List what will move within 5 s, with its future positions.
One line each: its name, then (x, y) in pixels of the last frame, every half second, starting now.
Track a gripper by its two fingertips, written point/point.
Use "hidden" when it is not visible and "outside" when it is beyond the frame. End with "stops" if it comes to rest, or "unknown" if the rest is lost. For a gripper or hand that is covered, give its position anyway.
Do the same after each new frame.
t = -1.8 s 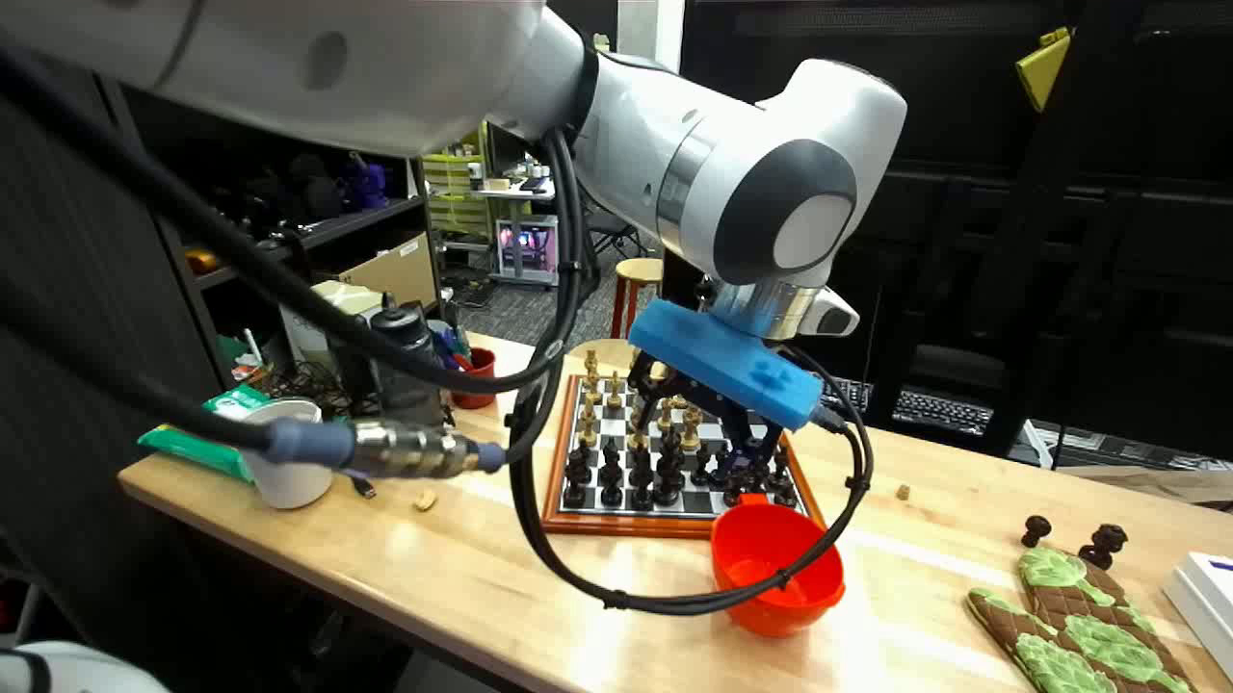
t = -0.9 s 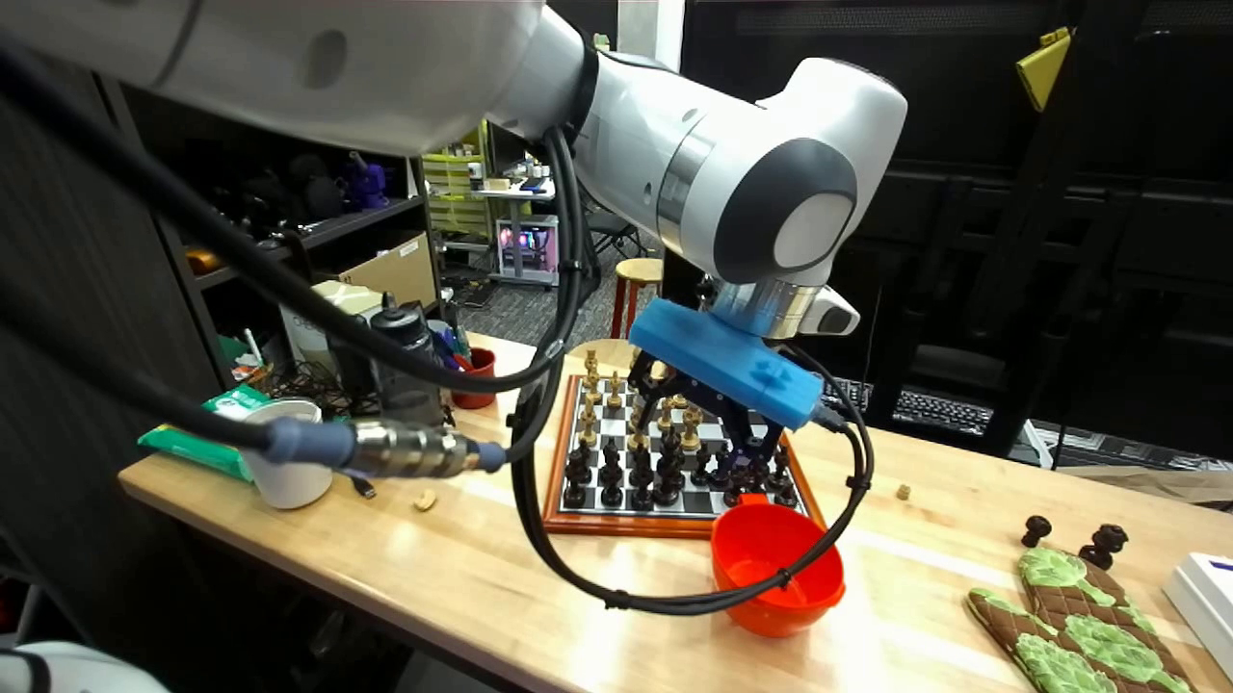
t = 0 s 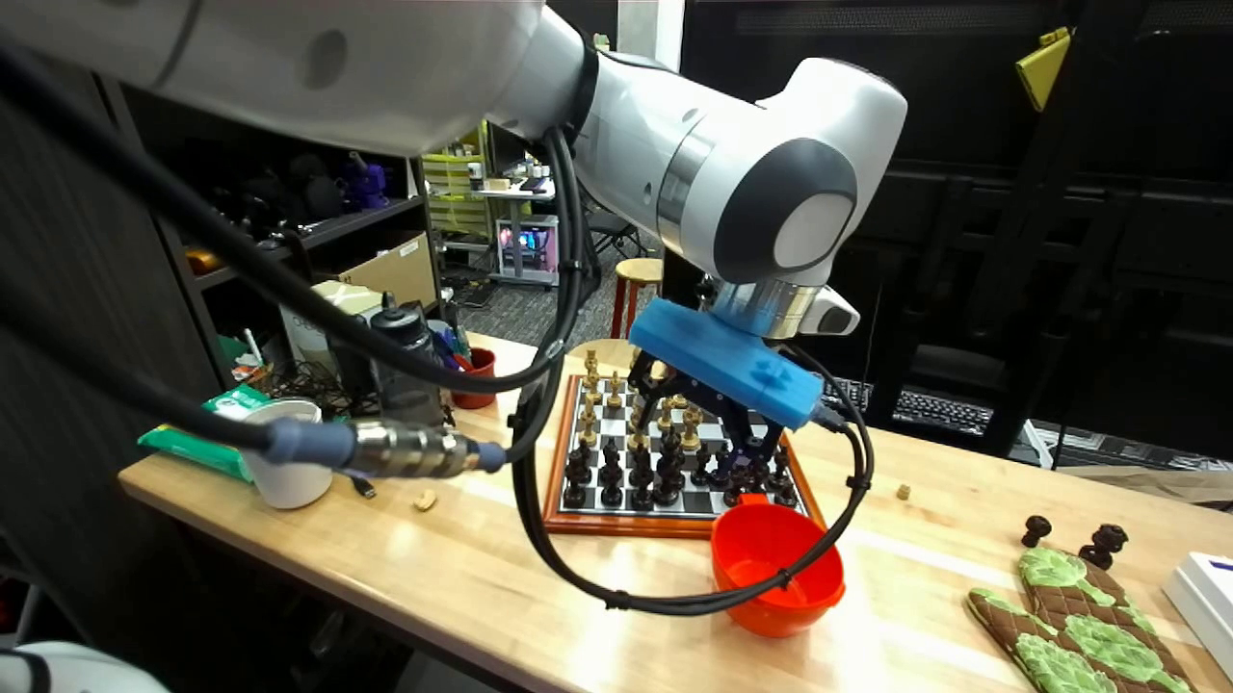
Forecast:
gripper: (719, 474)/(646, 431) (718, 471)/(644, 432) (733, 466)/(657, 440) (739, 457)/(667, 439) (717, 451)/(648, 437) (695, 451)/(628, 441) (684, 454)/(618, 445) (686, 454)/(620, 446) (691, 449)/(626, 441) (685, 450)/(639, 445) (675, 451)/(652, 449)

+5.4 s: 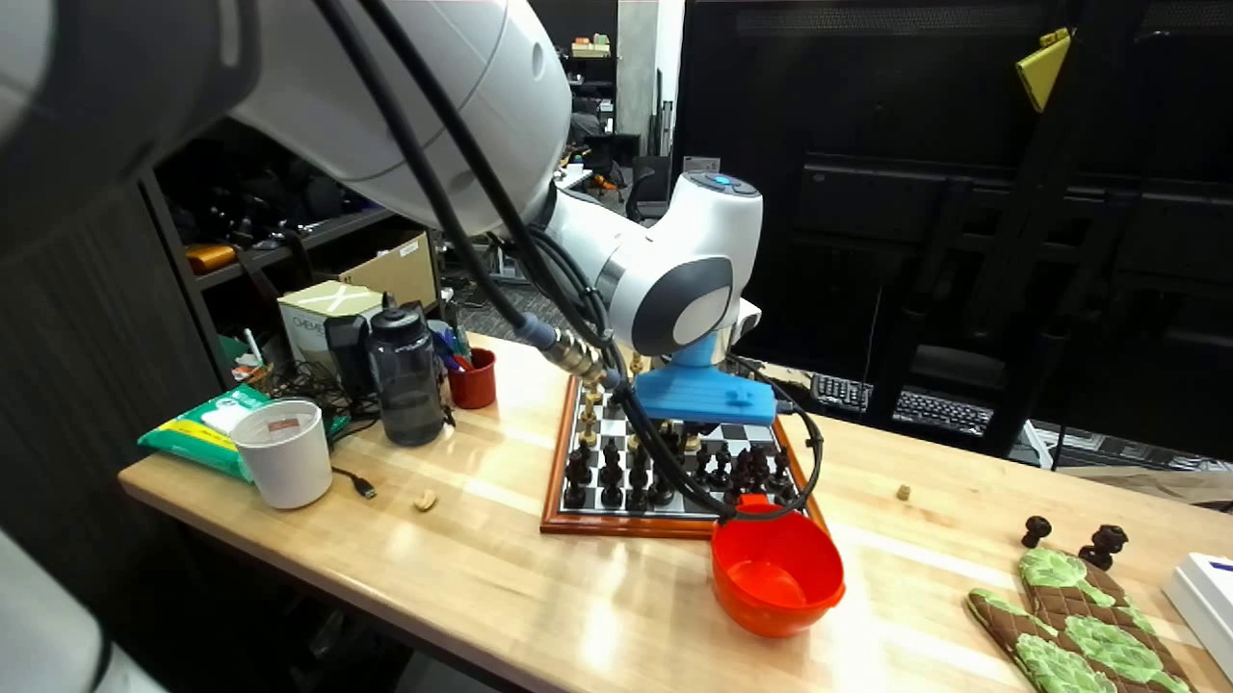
tall black chess piece: (667, 468) (677, 432) (680, 410) (678, 396) (677, 391) (679, 393) (681, 394) (680, 399) (682, 408) (685, 423) (685, 430)
gripper: (677, 450)/(654, 448) (690, 424)/(666, 425) (692, 403)/(668, 405) (690, 386)/(666, 388) (689, 373)/(665, 375) (691, 373)/(668, 374) (693, 372)/(670, 373) (692, 379)/(670, 380) (694, 385)/(672, 385) (698, 399)/(676, 398) (696, 406)/(675, 404)

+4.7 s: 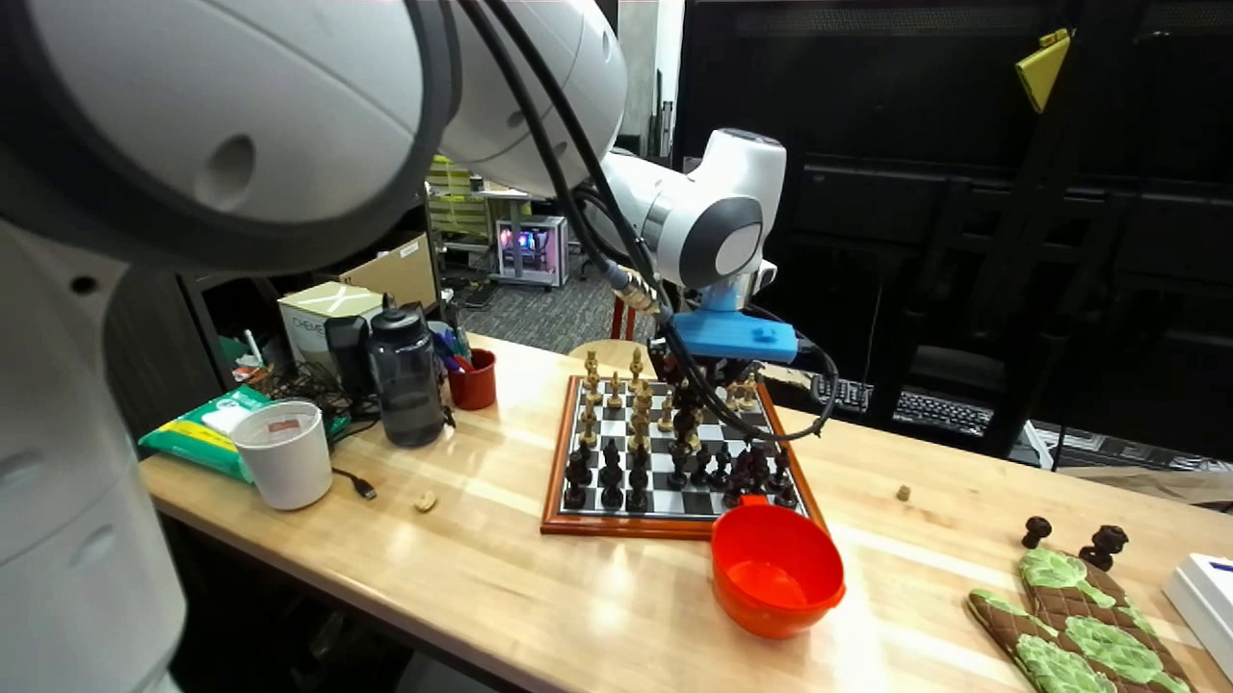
gripper: (697, 405)/(675, 403) (697, 406)/(676, 405) (698, 412)/(677, 409) (700, 416)/(674, 414) (719, 410)/(664, 405) (729, 396)/(668, 389) (739, 394)/(676, 386) (754, 413)/(688, 401) (765, 422)/(697, 407) (773, 438)/(705, 420) (776, 459)/(707, 438)

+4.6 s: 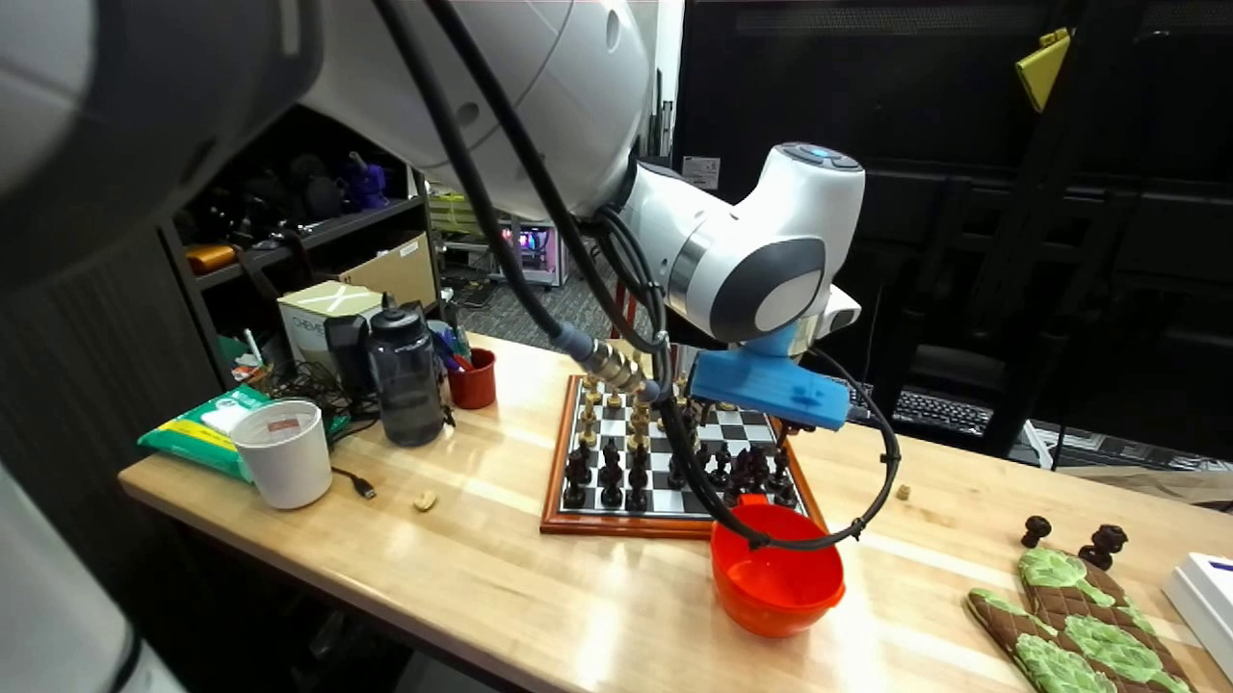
tall black chess piece: (755, 474) (755, 474) (755, 474) (755, 474) (755, 474) (755, 474) (756, 473) (757, 472) (759, 466) (762, 453) (758, 431)
gripper: (775, 443)/(706, 424) (774, 463)/(706, 441) (769, 476)/(701, 453) (772, 481)/(704, 459) (774, 483)/(708, 460) (783, 475)/(719, 453) (771, 476)/(737, 464) (764, 469)/(751, 465) (766, 468)/(752, 463) (772, 447)/(758, 443) (768, 426)/(754, 422)

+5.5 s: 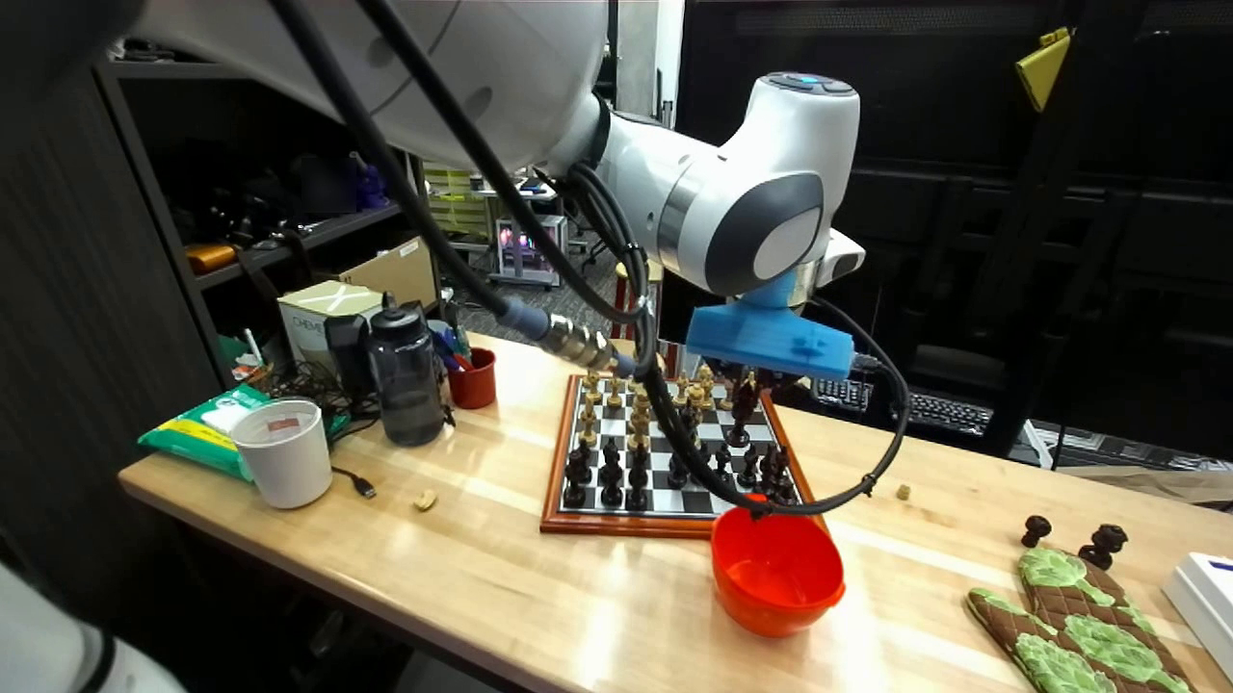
tall black chess piece: (742, 410) (731, 405) (734, 387) (737, 369) (733, 367) (736, 378) (743, 391) (744, 403) (744, 412) stops
gripper: (752, 404)/(737, 401) (739, 399)/(726, 396) (748, 381)/(734, 378) (749, 358)/(736, 356) (740, 355)/(727, 353) (743, 369)/(730, 367) (748, 388)/(736, 386) (749, 400)/(737, 399) (748, 408)/(737, 407) (749, 415)/(738, 414) (764, 423)/(735, 419)

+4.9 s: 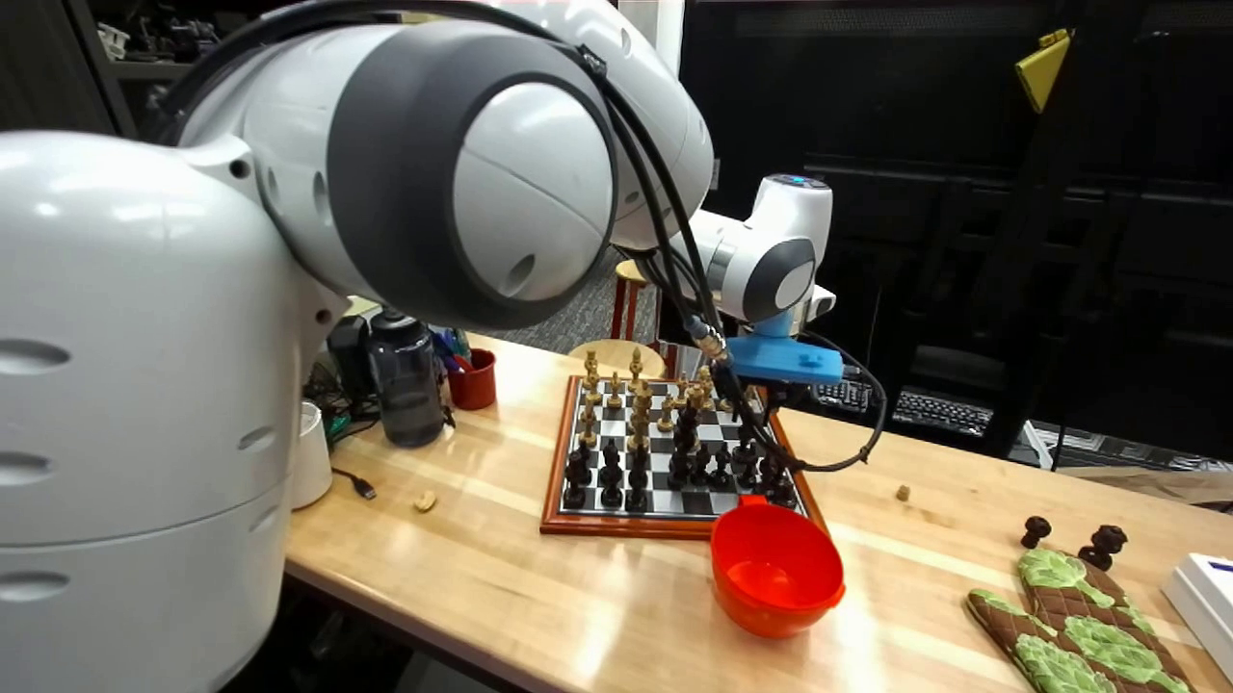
gripper: (761, 422)/(735, 418) (786, 422)/(731, 414) (793, 400)/(731, 392) (789, 405)/(724, 395) (778, 418)/(712, 405) (766, 436)/(699, 421) (750, 455)/(682, 440) (742, 460)/(675, 444) (718, 452)/(652, 438) (709, 436)/(643, 428) (688, 439)/(620, 435)

